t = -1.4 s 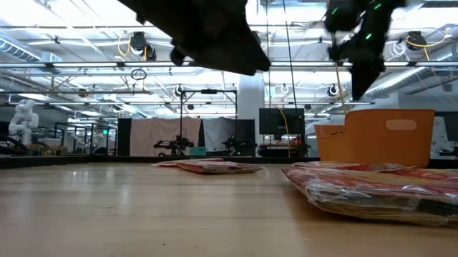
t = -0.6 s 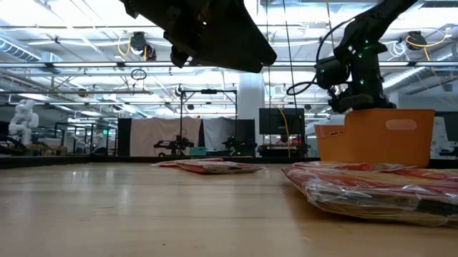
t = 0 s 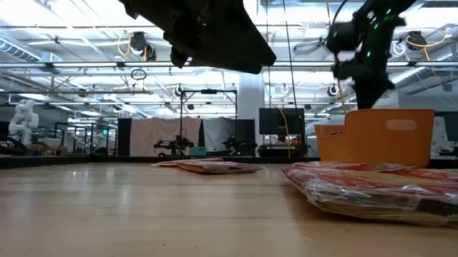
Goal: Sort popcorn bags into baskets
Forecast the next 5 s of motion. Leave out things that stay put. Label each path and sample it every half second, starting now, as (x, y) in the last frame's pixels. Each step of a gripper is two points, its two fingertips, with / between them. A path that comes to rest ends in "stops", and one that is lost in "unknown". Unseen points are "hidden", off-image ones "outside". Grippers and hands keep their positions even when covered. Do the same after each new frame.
red popcorn bag: (390, 194) (390, 194) (390, 194) (390, 194) (390, 194) (391, 194) (398, 192) (402, 189) (397, 186) (392, 176) (388, 164)
robot's left gripper: (261, 70)/(273, 63) (261, 80)/(273, 75) (249, 88)/(260, 82) (264, 31)/(266, 20) (305, 61)/(300, 88) (311, 115)/(285, 150) (321, 175)/(308, 203) (315, 179)/(309, 197) (298, 195)/(294, 203) (291, 200)/(289, 207) (294, 193)/(291, 203)
robot's right gripper: (358, 121)/(358, 121) (333, 66)/(333, 66) (330, 97)/(330, 97) (366, 145)/(366, 145) (364, 139)/(364, 139) (366, 142)/(366, 142) (384, 191)/(384, 191) outside/(433, 179) outside/(403, 197) outside/(413, 178) (400, 185)/(384, 172)

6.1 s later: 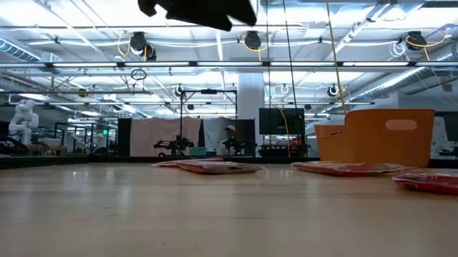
red popcorn bag: hidden hidden hidden hidden hidden hidden hidden (308, 19) (331, 54) (333, 80) (331, 86)
robot's left gripper: (232, 27)/(255, 23) outside outside outside outside outside outside (259, 26)/(259, 26) (288, 72)/(288, 72) (290, 84)/(291, 84) (288, 88)/(288, 89)
robot's right gripper: outside outside outside outside outside outside (349, 6)/(356, 3) outside outside outside/(426, 24) outside

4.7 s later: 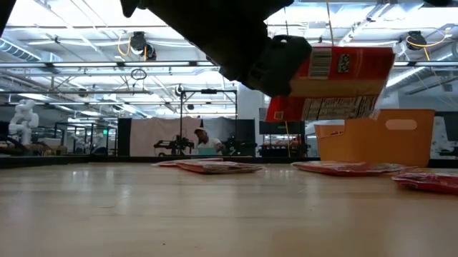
red popcorn bag: (330, 84) (332, 87) (332, 90) (332, 92) (335, 89) (338, 83) (341, 67) (344, 52) (349, 75) (355, 109) (352, 124)
robot's left gripper: (287, 89)/(287, 89) (290, 90)/(291, 90) (286, 96)/(288, 97) (287, 97)/(287, 97) (286, 96)/(288, 97) (252, 88)/(276, 96) (231, 93)/(251, 99) (235, 94)/(252, 100) (239, 92)/(255, 97) stops
robot's right gripper: outside (371, 29)/(353, 30) (347, 61)/(334, 53) (337, 107)/(329, 100) (336, 116)/(334, 114) (343, 94)/(341, 92) (337, 48)/(336, 47) (349, 47)/(348, 46) (350, 94)/(349, 92) (357, 114)/(356, 112) (356, 122)/(354, 119)

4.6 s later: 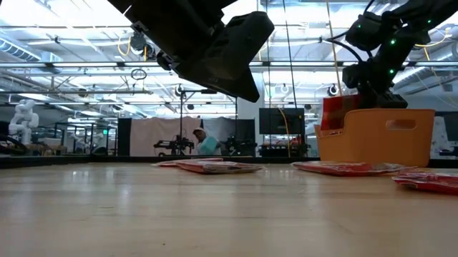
red popcorn bag: (356, 116) (351, 126) (354, 133) (354, 137) (354, 137) hidden hidden hidden hidden hidden hidden
robot's left gripper: (239, 93)/(256, 98) (239, 93)/(256, 97) (239, 93)/(256, 97) (244, 93)/(261, 97) (249, 93)/(266, 96) (257, 95)/(274, 96) (264, 90)/(281, 91) (277, 89)/(294, 89) stops
robot's right gripper: (356, 116)/(355, 114) (355, 125)/(353, 121) (362, 126)/(359, 121) (365, 131)/(360, 124) (362, 121)/(358, 113) (359, 109)/(356, 102) (353, 119)/(353, 119) (350, 130)/(350, 130) (357, 148)/(357, 148) (352, 148)/(352, 148) (353, 153)/(353, 153)

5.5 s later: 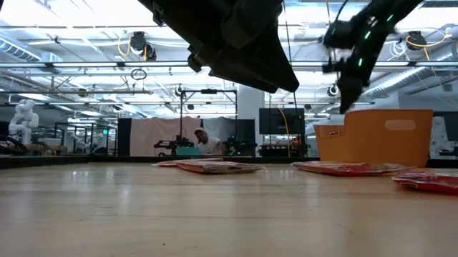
red popcorn bag: (220, 167) (220, 167) (220, 167) (220, 167) (220, 167) (220, 167) (220, 167) (228, 161) (248, 146) (266, 125) (274, 119)
robot's left gripper: (276, 88)/(294, 87) (235, 116)/(252, 119) (215, 132)/(226, 140) (218, 143)/(235, 146) (200, 146)/(216, 156) (180, 150)/(187, 171) (224, 157)/(228, 174) (225, 171)/(225, 172) (249, 135)/(249, 135) (273, 74)/(273, 74) (274, 64)/(274, 65)
robot's right gripper: (338, 117)/(338, 117) (335, 65)/(335, 65) (323, 65)/(323, 65) (312, 93)/(312, 93) (309, 77)/(309, 77) (313, 85)/(313, 85) (319, 84)/(319, 84) (324, 94)/(324, 94) (328, 113)/(327, 113) (320, 109)/(309, 106) (298, 131)/(288, 118)

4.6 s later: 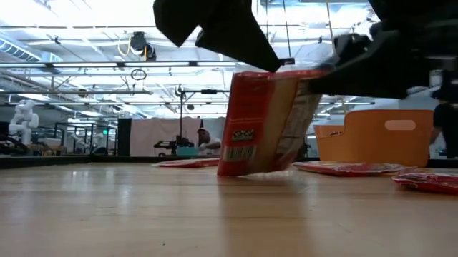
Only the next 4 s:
red popcorn bag: (269, 121) (275, 119) (281, 108) (271, 43) (278, 7) hidden hidden hidden hidden
robot's left gripper: (276, 67)/(276, 67) (281, 59)/(281, 59) (280, 32)/(287, 36) outside outside outside outside outside outside
robot's right gripper: (305, 101)/(297, 95) (294, 129)/(286, 119) (286, 119)/(285, 119) (276, 41)/(275, 41) outside outside outside outside outside

